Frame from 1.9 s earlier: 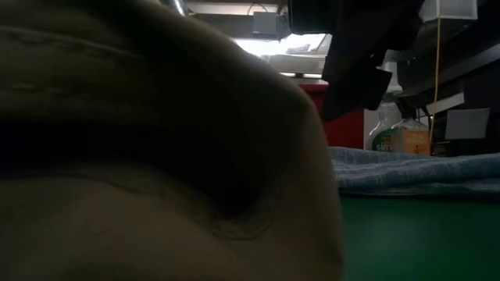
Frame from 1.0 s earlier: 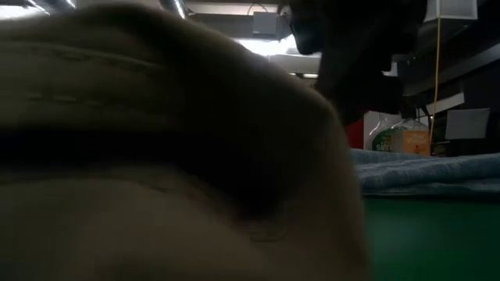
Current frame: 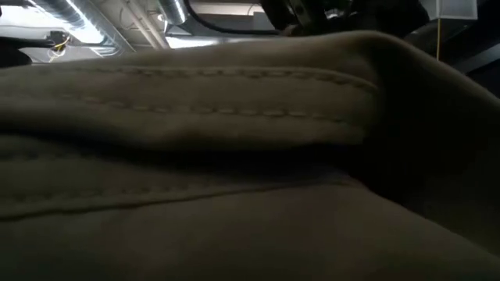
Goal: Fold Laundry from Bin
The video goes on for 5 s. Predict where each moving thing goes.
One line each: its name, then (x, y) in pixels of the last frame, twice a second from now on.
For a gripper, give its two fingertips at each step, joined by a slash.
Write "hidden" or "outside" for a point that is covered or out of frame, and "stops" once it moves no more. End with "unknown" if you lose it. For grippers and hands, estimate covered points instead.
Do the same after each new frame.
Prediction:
khaki shorts: (250, 164) (254, 164) (240, 150) (227, 137) (235, 139) (282, 140) (347, 129) (378, 130) (383, 132) stops
robot's left gripper: outside outside outside outside (78, 115)/(78, 115) (151, 114)/(151, 114) (255, 76)/(255, 76) (274, 87)/(275, 84) (276, 93)/(281, 84) (245, 136)/(254, 128) (250, 164)/(257, 161)
robot's right gripper: (281, 133)/(307, 165) (277, 175)/(305, 201) (270, 190)/(279, 200) (232, 117)/(233, 118) (266, 70)/(267, 71) (328, 79)/(328, 80) (364, 63)/(364, 64) (397, 75)/(397, 75) (402, 77)/(402, 77) stops

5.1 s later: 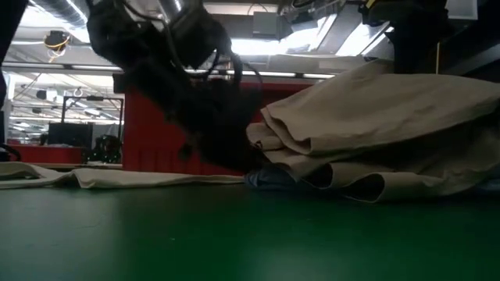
khaki shorts: (384, 134) (378, 132) (372, 130) (367, 129) (366, 129) (366, 129) (365, 129) (364, 128) (359, 126) (355, 126) (354, 130)
folded blue plaid garment: (384, 177) (367, 180) (350, 183) (337, 183) stops
robot's left gripper: (253, 173)/(260, 171) (252, 202)/(253, 201) (217, 197)/(217, 196) (141, 203)/(128, 172) outside outside (267, 40)/(273, 12) (287, 78)/(294, 57) (326, 55)/(326, 25) (320, 46)/(316, 16) (327, 53)/(328, 25)
robot's right gripper: (402, 77)/(402, 77) (405, 78)/(405, 78) (389, 67)/(389, 68) (393, 67)/(393, 67) (393, 67)/(393, 67) (394, 67)/(393, 67) (394, 67)/(393, 67) (392, 66)/(392, 66) (380, 60)/(379, 61) (382, 62)/(382, 62) (366, 59)/(366, 59)

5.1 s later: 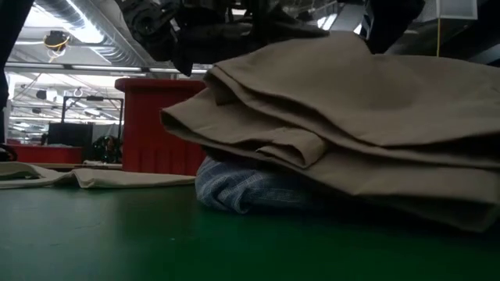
khaki shorts: (354, 131) (352, 135) (352, 138) (352, 139) (352, 133) (354, 118) (355, 104) (355, 100) (362, 111) (374, 133) (378, 144)
robot's left gripper: (326, 55)/(327, 33) (326, 52)/(326, 48) (324, 60)/(325, 57) (324, 60)/(325, 58) (324, 60)/(324, 57) (325, 60)/(325, 57) outside outside outside (304, 72)/(305, 70) (293, 104)/(301, 96)
robot's right gripper: (366, 59)/(366, 59) (393, 54)/(388, 67) (450, 16)/(440, 33) outside outside/(491, 111) (491, 109)/(486, 118) outside outside (433, 9)/(433, 10) (393, 78)/(393, 79) (372, 112)/(372, 112)

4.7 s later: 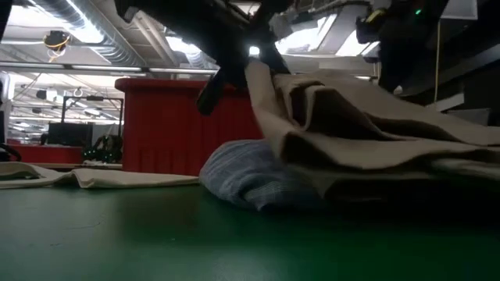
khaki shorts: (379, 142) (377, 145) (376, 147) (375, 148) (376, 149) (378, 152) (374, 151) (371, 151) stops
robot's left gripper: (296, 89)/(299, 85) (283, 124)/(294, 116) (278, 126)/(289, 114) (266, 127)/(277, 116) (265, 129)/(276, 116) (217, 157)/(227, 147) (216, 78)/(224, 59) (268, 72)/(277, 61) (276, 140)/(286, 133) (255, 157)/(265, 152) (272, 98)/(280, 86)
robot's right gripper: (378, 97)/(378, 97) (369, 113)/(369, 113) (370, 114)/(371, 112) (369, 77)/(371, 81) (388, 122)/(383, 130) (405, 163)/(403, 166) (377, 139)/(376, 145) (353, 74)/(349, 92) (413, 129)/(404, 137) (439, 153)/(429, 158) (395, 118)/(389, 118)

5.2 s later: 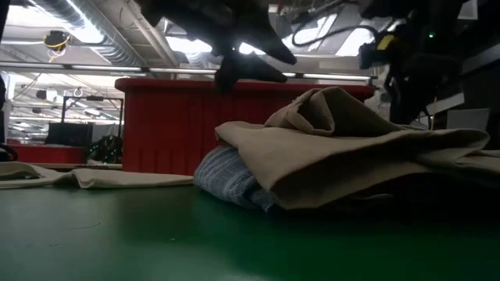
khaki shorts: (367, 152) (367, 152) (355, 152) (342, 152) (332, 152) (334, 152) (332, 152) (330, 152) (337, 152) (346, 151) (346, 149)
robot's left gripper: (287, 77)/(295, 60) (284, 61)/(291, 41) (233, 82)/(238, 62) (233, 81)/(238, 62) (234, 81)/(238, 62) (235, 81)/(240, 63) (235, 82)/(240, 64) (237, 82)/(242, 65) (237, 82)/(242, 65) (213, 106)/(218, 96) (214, 106)/(220, 96)
robot's right gripper: (401, 128)/(396, 127) (428, 135)/(422, 134) (434, 149)/(432, 146) outside (471, 124)/(463, 130) (441, 146)/(437, 148) (430, 148)/(429, 150) (423, 140)/(423, 142) (366, 84)/(367, 85) (355, 85)/(355, 85) (345, 83)/(346, 84)

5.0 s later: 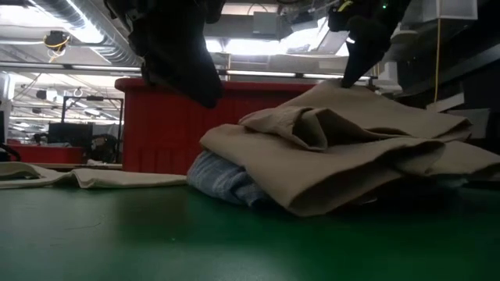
robot's left gripper: (214, 106)/(220, 96) (215, 105)/(222, 94) (238, 105)/(248, 100) (213, 151)/(224, 148) (223, 129)/(231, 122) (236, 91)/(243, 78) (262, 61)/(268, 46) (256, 68)/(264, 58) stops
robot's right gripper: (345, 83)/(346, 84) (343, 85)/(346, 82) (359, 116)/(358, 120) (390, 164)/(390, 168) (391, 140)/(387, 148) (359, 70)/(355, 84) outside/(290, 6) (297, 32)/(303, 32) (306, 89)/(312, 87) (310, 112)/(316, 109) (316, 116)/(323, 112)

